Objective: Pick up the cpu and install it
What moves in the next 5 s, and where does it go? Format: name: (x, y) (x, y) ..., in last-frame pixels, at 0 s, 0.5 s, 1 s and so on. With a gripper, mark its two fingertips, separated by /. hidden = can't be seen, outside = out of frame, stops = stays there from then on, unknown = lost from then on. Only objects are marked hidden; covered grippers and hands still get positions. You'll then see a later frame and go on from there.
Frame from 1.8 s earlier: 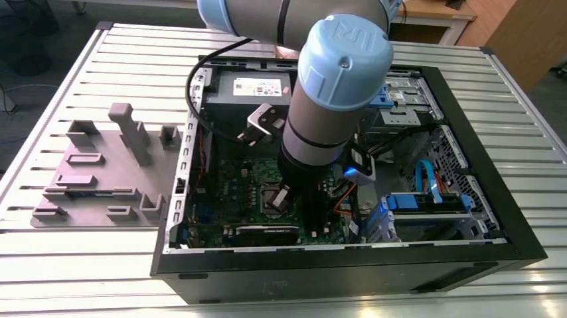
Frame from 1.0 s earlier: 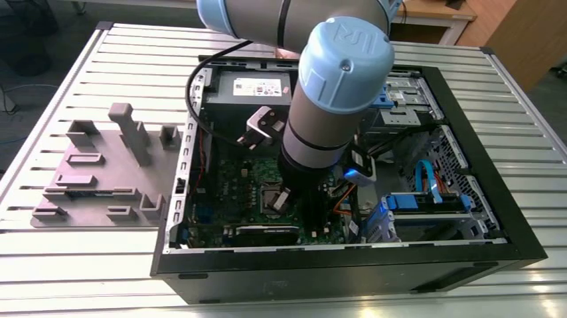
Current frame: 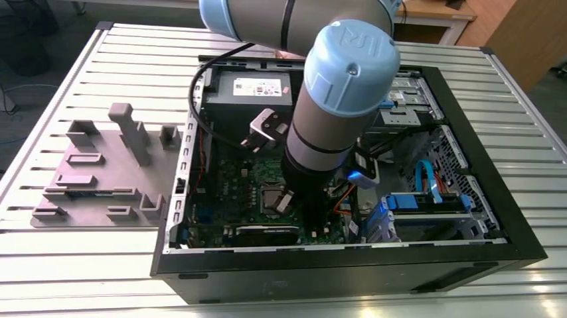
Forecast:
gripper: (297, 209)/(296, 209) (299, 209)/(299, 209) (299, 209)/(299, 209) (297, 209)/(297, 209) (296, 209)/(295, 209) (295, 208)/(295, 208) (296, 205)/(296, 206) (297, 201)/(297, 201) (298, 198)/(297, 198) (296, 198)/(295, 198) (291, 196)/(291, 197)

